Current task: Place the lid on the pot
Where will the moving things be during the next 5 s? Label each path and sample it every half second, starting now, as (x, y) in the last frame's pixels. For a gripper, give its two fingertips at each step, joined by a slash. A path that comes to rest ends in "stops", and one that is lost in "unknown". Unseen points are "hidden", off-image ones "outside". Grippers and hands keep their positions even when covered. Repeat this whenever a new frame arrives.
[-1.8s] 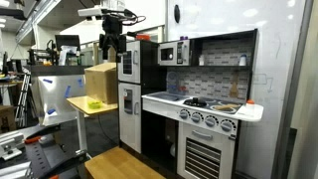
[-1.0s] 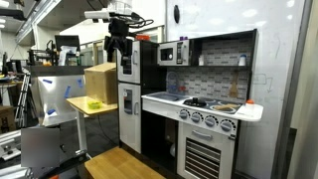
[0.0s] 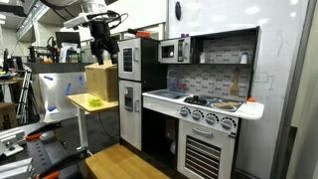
black robot gripper: (101, 65)/(115, 64) (103, 66)/(116, 65) (111, 66)/(124, 65) (128, 64)/(140, 63) (144, 61)/(156, 61) (156, 64)/(168, 64) (162, 71)/(174, 73) (170, 78)/(182, 80) (176, 83)/(189, 85) (182, 87)/(196, 90) (185, 90)/(200, 93)

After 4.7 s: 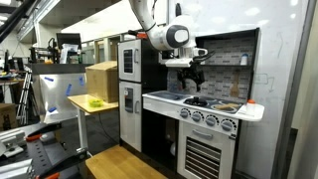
black pot lid: (195, 102) (195, 102) (195, 102) (195, 102) (196, 102) (197, 102) (193, 96) (181, 94) (170, 95) (167, 93) (166, 93)
black robot gripper: (184, 89)/(199, 91) (185, 91)/(200, 93) (187, 92)/(201, 95) (189, 95)/(203, 98) (193, 98)/(203, 100) (195, 98)/(201, 99) (191, 93)/(195, 94) (179, 91)/(183, 92) (168, 91)/(172, 92) (165, 90)/(169, 91) (164, 90)/(168, 91)

